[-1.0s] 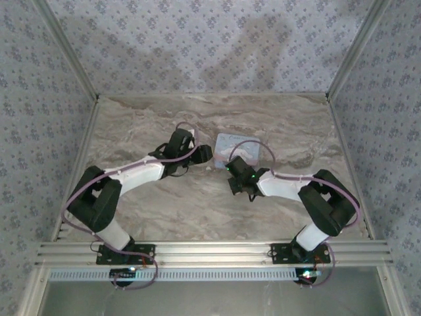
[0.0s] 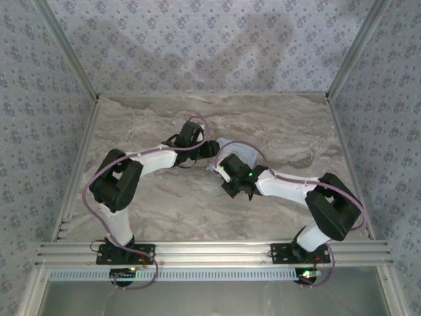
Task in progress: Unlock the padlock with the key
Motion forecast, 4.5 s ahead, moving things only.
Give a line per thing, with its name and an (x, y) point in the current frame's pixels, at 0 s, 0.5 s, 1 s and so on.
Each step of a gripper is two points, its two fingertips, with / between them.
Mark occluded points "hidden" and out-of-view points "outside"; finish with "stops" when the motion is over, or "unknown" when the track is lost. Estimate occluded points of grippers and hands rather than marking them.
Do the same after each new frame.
small blue padlock with key: hidden hidden hidden (251, 168) hidden hidden (280, 176) stops
robot's left gripper: (208, 152)/(218, 149) (202, 154)/(212, 151) (187, 157)/(197, 154) (173, 168)/(192, 164) (171, 171)/(191, 166) (171, 171)/(191, 166) (165, 165)/(185, 160) (125, 150)/(149, 145) (113, 158)/(135, 153) (117, 155)/(139, 152)
robot's right gripper: (229, 182)/(230, 182) (222, 187)/(222, 187) (234, 181)/(235, 181) (269, 173)/(269, 173) (284, 179)/(284, 180) (283, 180)/(285, 181) (279, 160)/(300, 171) (287, 148)/(311, 154) (286, 153)/(309, 157) (287, 150)/(310, 153)

